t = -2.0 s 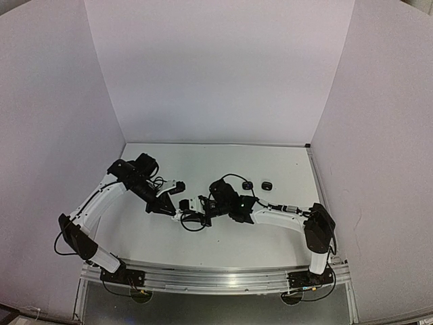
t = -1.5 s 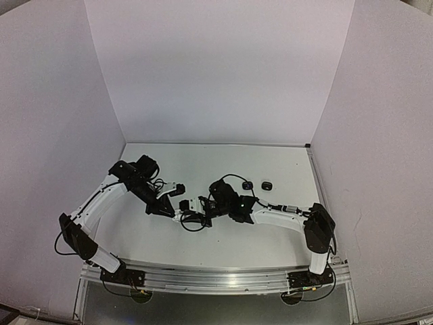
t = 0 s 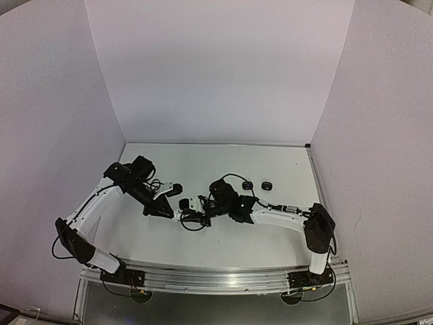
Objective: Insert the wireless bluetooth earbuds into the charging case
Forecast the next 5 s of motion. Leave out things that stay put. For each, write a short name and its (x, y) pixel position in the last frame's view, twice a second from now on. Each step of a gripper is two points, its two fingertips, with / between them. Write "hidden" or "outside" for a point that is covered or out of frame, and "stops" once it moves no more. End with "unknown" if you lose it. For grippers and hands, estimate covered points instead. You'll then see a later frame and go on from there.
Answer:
white charging case: (177, 217) (178, 217) (179, 218) (179, 218) (178, 215) (177, 213) (177, 212) (177, 212) (177, 206) (177, 200) (177, 198)
white earbud: (175, 217) (175, 219) (176, 220) (176, 220) (175, 217) (175, 215) (175, 214) (174, 213) (174, 207) (174, 201) (174, 199)
left gripper: (173, 218)/(175, 216) (173, 220)/(175, 218) (173, 221)/(175, 219) (173, 221)/(175, 219) (172, 217)/(175, 213) (172, 215)/(175, 209) (172, 214)/(175, 208) (173, 210)/(175, 203) (171, 205)/(173, 198) (168, 211)/(168, 205) (171, 208)/(170, 203)
right gripper: (178, 221)/(181, 215) (179, 222)/(181, 216) (179, 223)/(182, 217) (179, 223)/(183, 216) (179, 221)/(182, 214) (179, 219)/(182, 212) (179, 218)/(182, 211) (178, 218)/(182, 210) (178, 212)/(182, 205) (177, 207)/(182, 200) (177, 205)/(182, 198)

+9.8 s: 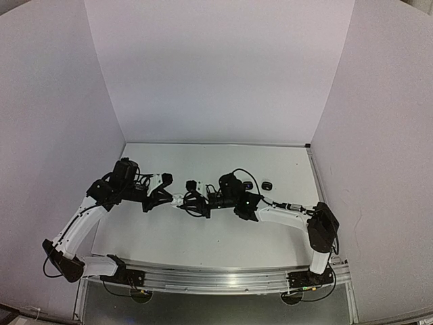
white charging case: (177, 200) (176, 202) (176, 203) (176, 202) (176, 200) (177, 200) (177, 201) (177, 200) (181, 200) (194, 210) (203, 218)
left gripper: (173, 200)/(173, 196) (171, 205)/(171, 201) (171, 207)/(171, 202) (172, 205)/(171, 200) (171, 205)/(171, 199) (174, 201)/(174, 196) (175, 202)/(174, 197) (172, 198)/(169, 189) (168, 195)/(162, 184) (166, 200)/(158, 192) (165, 201)/(155, 194)
right gripper: (177, 207)/(183, 200) (177, 209)/(182, 201) (176, 210)/(182, 201) (176, 208)/(182, 200) (176, 207)/(182, 199) (176, 207)/(182, 199) (176, 208)/(182, 199) (176, 207)/(182, 199) (180, 205)/(186, 199) (192, 212)/(197, 208) (209, 222)/(203, 217)

